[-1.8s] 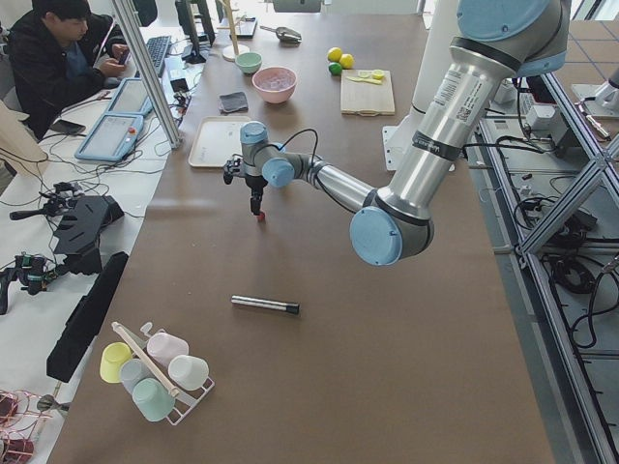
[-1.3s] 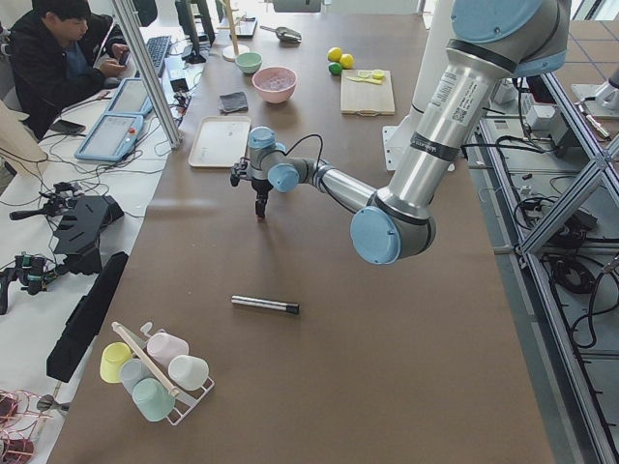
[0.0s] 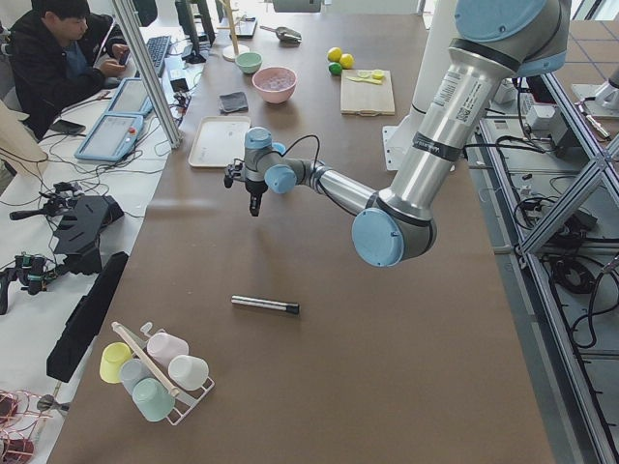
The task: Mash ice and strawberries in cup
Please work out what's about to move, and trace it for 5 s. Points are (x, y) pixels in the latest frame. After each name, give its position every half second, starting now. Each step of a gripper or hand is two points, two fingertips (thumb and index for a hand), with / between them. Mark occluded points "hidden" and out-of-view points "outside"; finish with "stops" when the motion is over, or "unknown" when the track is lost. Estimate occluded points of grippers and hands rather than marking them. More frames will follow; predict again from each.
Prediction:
small red strawberry: hidden hidden (252, 161) (261, 150) (266, 143) hidden hidden hidden hidden hidden hidden
robot's left gripper: (256, 216)/(257, 210) (249, 189)/(249, 183) (256, 164)/(255, 157) (263, 154)/(261, 148) (270, 146)/(267, 140) (271, 150)/(267, 139) (274, 161)/(267, 143) (260, 210)/(258, 190) (242, 284)/(246, 259) (244, 307)/(248, 281) (254, 311)/(258, 287)

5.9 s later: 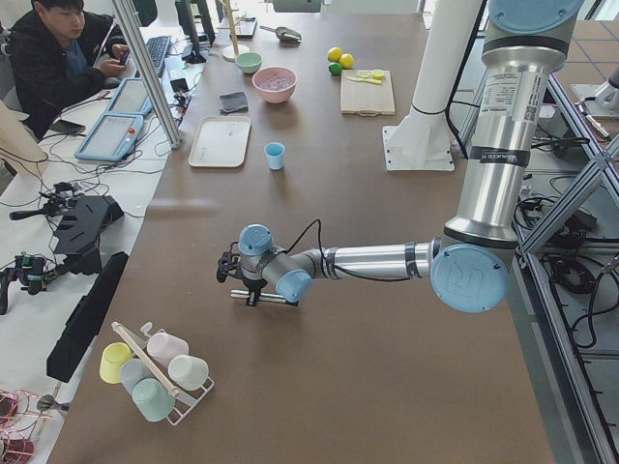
steel muddler with black tip: (264, 298) (242, 247) (221, 197) (228, 168) (235, 139) (244, 121) (251, 117) (253, 119) (255, 121) (257, 129) (255, 135)
human hand on the left: (118, 61)/(125, 67) (118, 61)/(125, 67) (117, 62)/(124, 68) (93, 81)/(97, 87) (68, 101)/(71, 106) (58, 103)/(61, 109) (56, 89)/(61, 97) (45, 74)/(53, 82) (35, 59)/(45, 66) (43, 57)/(55, 65) (54, 57)/(66, 67)
robot's left gripper: (255, 301)/(257, 294) (239, 263)/(241, 256) (212, 197)/(214, 191) (214, 142)/(214, 135) (225, 131)/(225, 124) (241, 119)/(241, 114) (245, 121)/(245, 116) (250, 133)/(250, 128) (250, 124)/(250, 119) (250, 131)/(250, 126) (252, 134)/(252, 128)

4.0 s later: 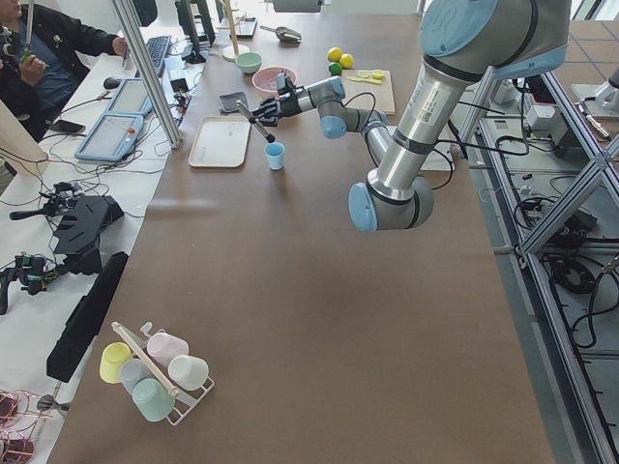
steel muddler with black tip: (255, 121) (258, 129) (253, 134) (240, 145) (253, 205) (267, 265) (275, 301) (275, 304) stops
human hand on the left: (34, 57)/(45, 65) (44, 56)/(56, 65) (56, 58)/(67, 67) (67, 62)/(77, 72) (68, 62)/(79, 72) (70, 63)/(80, 72) (71, 63)/(82, 73) stops
robot's left gripper: (249, 123)/(250, 118) (250, 132)/(250, 127) (251, 133)/(251, 127) (228, 142)/(228, 136) (235, 205)/(235, 198) (262, 281)/(263, 273) (265, 307)/(267, 296) (247, 302)/(250, 273) (241, 288)/(243, 255) (256, 330)/(258, 294) (278, 345)/(281, 307)

